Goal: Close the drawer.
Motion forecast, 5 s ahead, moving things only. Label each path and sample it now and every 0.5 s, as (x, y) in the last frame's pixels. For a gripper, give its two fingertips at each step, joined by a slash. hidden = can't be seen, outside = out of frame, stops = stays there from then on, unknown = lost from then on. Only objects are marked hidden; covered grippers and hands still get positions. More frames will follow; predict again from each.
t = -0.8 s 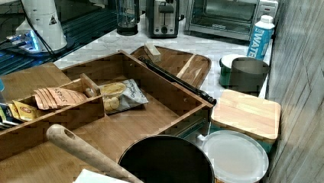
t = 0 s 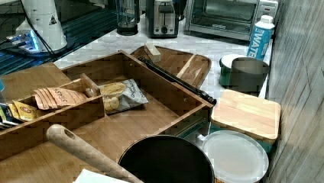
wooden drawer with black handle: (140, 97) (140, 97) (140, 97) (140, 97) (140, 97) (140, 97) (136, 99) (131, 101) (111, 110) (88, 120) (74, 126)
bag of potato chips: (122, 96) (122, 96) (122, 96) (122, 96) (122, 96) (122, 96) (118, 98) (112, 100) hidden hidden hidden
black robot gripper: (181, 17)/(182, 15) (178, 39)/(179, 37) (176, 62)/(177, 60) (184, 73)/(186, 71) (200, 75)/(202, 73) (183, 81)/(184, 79) (175, 84)/(176, 82) (170, 86)/(171, 84) (152, 97)/(154, 95) (132, 111)/(133, 108) (119, 119)/(121, 116)

